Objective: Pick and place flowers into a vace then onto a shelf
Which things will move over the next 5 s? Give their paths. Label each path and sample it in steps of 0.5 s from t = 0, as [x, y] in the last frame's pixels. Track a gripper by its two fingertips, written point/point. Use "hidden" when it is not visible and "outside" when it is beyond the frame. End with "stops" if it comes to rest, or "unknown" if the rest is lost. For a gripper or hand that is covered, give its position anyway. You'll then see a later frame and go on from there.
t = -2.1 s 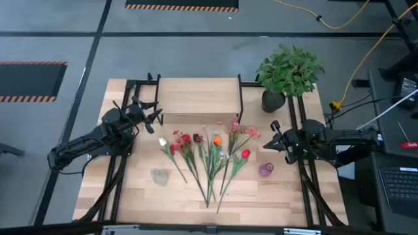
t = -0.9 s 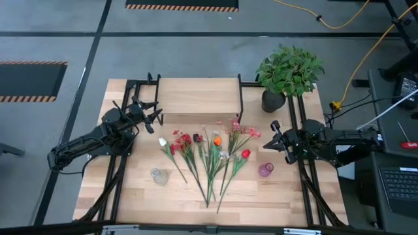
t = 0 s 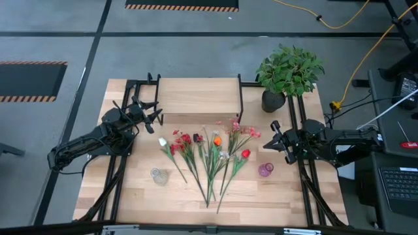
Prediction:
robot's left gripper: [160, 103]/[163, 109] [160, 103]/[163, 109] [160, 103]/[163, 109] [160, 103]/[163, 109] [160, 103]/[163, 109] [160, 103]/[163, 109] [160, 103]/[163, 109] [160, 103]/[163, 109] [164, 116]/[164, 117] [168, 125]/[168, 125] [171, 125]/[171, 125]
robot's right gripper: [264, 147]/[264, 147] [264, 147]/[264, 147] [264, 147]/[264, 147] [264, 147]/[264, 147] [264, 147]/[264, 147] [264, 147]/[264, 147] [264, 147]/[264, 147] [264, 147]/[264, 147] [264, 141]/[264, 141] [256, 140]/[256, 140] [248, 139]/[248, 139]

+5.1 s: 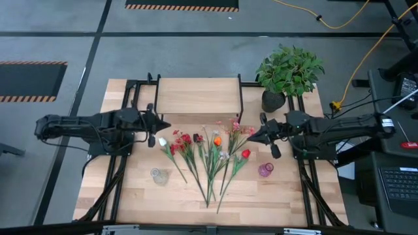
robot's right gripper: [247, 140]/[247, 140] [245, 144]/[245, 144] [242, 152]/[242, 152] [239, 166]/[239, 166] [242, 166]/[242, 166] [240, 169]/[240, 169] [233, 176]/[233, 176] [234, 176]/[234, 176] [233, 174]/[235, 173] [231, 174]/[238, 174] [232, 174]/[239, 174]

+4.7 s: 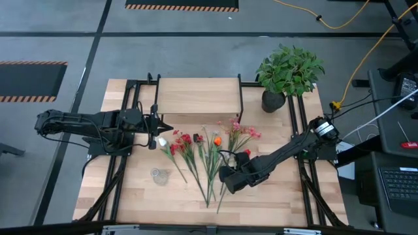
red tulip: [235, 172] [235, 173] [236, 173] [236, 173] [236, 173] [236, 173] [237, 174] [242, 176] [245, 178] [243, 174] [238, 163]
robot's right gripper: [231, 174]/[238, 174] [232, 173]/[239, 174] [228, 174]/[236, 174] [229, 173]/[237, 174] [231, 173]/[239, 174] [232, 174]/[240, 174] [237, 175]/[241, 176] [241, 176]/[241, 176] [244, 179]/[244, 179] [241, 176]/[241, 176] [237, 163]/[237, 163]

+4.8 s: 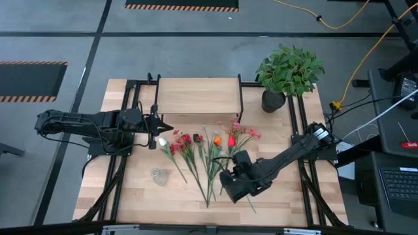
red tulip: [240, 168] [236, 156] [233, 144] [233, 136] [243, 136] [259, 135] [276, 133] [282, 139] [280, 146] [276, 149] [275, 152]
robot's right gripper: [238, 168]/[238, 168] [235, 156]/[236, 155] [231, 148]/[231, 148] [233, 141]/[233, 141] [242, 143]/[242, 143] [260, 142]/[260, 142] [274, 143]/[274, 143] [278, 151]/[278, 151] [274, 158]/[274, 158] stops

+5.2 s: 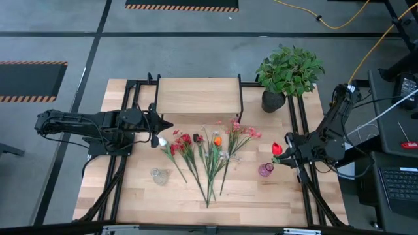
red tulip: [276, 154] [275, 155] [273, 159] [271, 163] [272, 164] [269, 180] stops
robot's right gripper: [273, 162]/[273, 162] [271, 162]/[271, 162] [271, 165]/[271, 165] [269, 168]/[269, 167] [269, 170]/[268, 165] [271, 174]/[269, 166] [273, 171]/[271, 162] [272, 161]/[271, 157] [267, 150]/[267, 149] [259, 144]/[259, 144] [257, 138]/[257, 138]

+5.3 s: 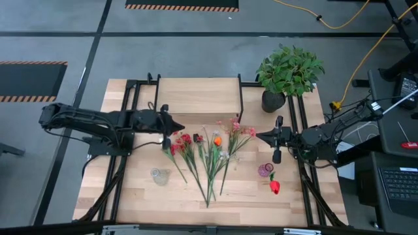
robot's left gripper: [185, 128]/[185, 128] [192, 136]/[192, 136] [194, 143]/[194, 143] [190, 155]/[190, 155] [192, 157]/[192, 157] [192, 154]/[195, 155] [188, 158]/[196, 159] [191, 163]/[199, 164] [191, 167]/[199, 167] [192, 170]/[199, 170] [191, 171]/[199, 171]

